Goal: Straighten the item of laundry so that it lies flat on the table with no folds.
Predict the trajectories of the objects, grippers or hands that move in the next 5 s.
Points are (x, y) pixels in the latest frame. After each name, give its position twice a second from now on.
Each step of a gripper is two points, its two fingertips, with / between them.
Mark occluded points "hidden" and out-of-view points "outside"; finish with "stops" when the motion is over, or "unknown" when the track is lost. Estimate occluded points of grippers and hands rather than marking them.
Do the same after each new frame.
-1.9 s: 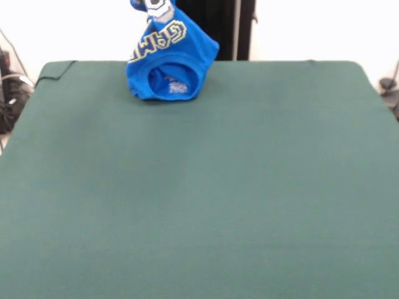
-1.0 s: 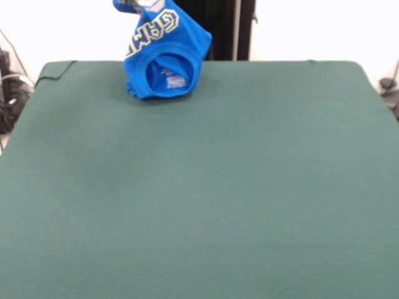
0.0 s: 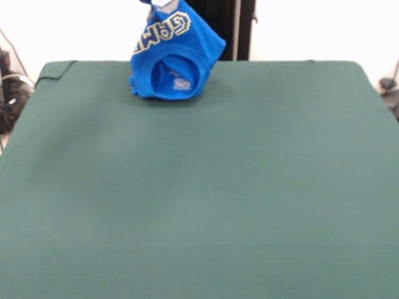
blue printed T-shirt: (175, 47) (167, 63) (161, 75) (155, 77) (145, 70) (143, 70) (144, 96) (146, 117) (153, 129) (157, 124) (160, 122)
gripper: outside outside outside outside outside outside outside (142, 62)/(142, 62) (189, 95)/(189, 95) (223, 77)/(223, 77) (234, 86)/(234, 86)

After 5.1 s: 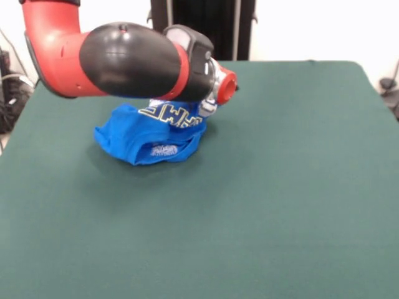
gripper: (234, 86)/(234, 86) (237, 91)/(220, 83) (224, 82)/(206, 73) (198, 65)/(178, 54) (138, 83)/(115, 70) (98, 122)/(72, 108) (111, 154)/(86, 142) (133, 178)/(110, 167) (168, 191)/(146, 180) (172, 185)/(152, 173) (153, 177)/(134, 165)

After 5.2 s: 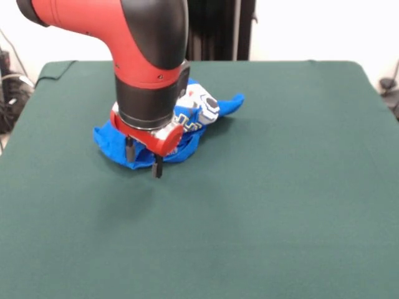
blue printed T-shirt: (166, 123) (166, 123) (168, 123) (171, 122) (172, 123) (171, 123) (170, 127) (160, 145) (142, 164) (139, 172) (152, 181)
gripper: (154, 175)/(136, 163) (166, 170)/(149, 158) (175, 163)/(158, 151) (181, 160)/(164, 148) (176, 162)/(176, 162) (175, 161)/(175, 161) (173, 162)/(173, 162) (153, 183)/(153, 183) (108, 196)/(108, 196) (126, 208)/(126, 208) (172, 180)/(172, 180)

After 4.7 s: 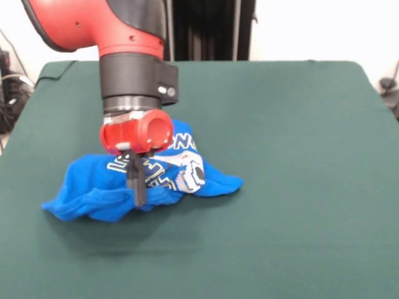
blue printed T-shirt: (141, 174) (159, 185) (219, 126) (300, 90) (318, 60) (307, 70) (291, 72) (281, 57) (320, 39) (366, 46) (382, 50)
gripper: (139, 204)/(139, 204) (185, 155)/(185, 155) (235, 53)/(235, 53) outside outside outside outside outside outside outside outside

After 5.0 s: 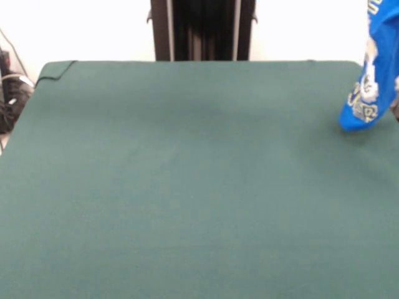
blue printed T-shirt: (385, 49) (359, 62) (329, 82) (316, 96) (314, 102) (305, 105) (273, 113) (235, 122) (208, 131) (198, 135) (198, 135)
gripper: outside outside outside (319, 19)/(319, 19) (286, 56)/(286, 56) (245, 81)/(245, 81) (200, 105)/(200, 105) (141, 121)/(141, 121) (116, 137)/(116, 137) (124, 144)/(102, 144) (102, 124)/(78, 121)

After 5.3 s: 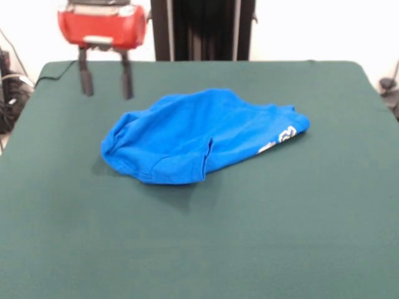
gripper: (130, 96)/(102, 93) (201, 92)/(171, 91) (230, 105)/(202, 102) (236, 119)/(212, 112) (201, 135)/(181, 126) (152, 134)/(133, 123) (137, 131)/(119, 120) (129, 126)/(111, 115) (153, 131)/(135, 121) (218, 137)/(196, 127) (240, 149)/(219, 140)

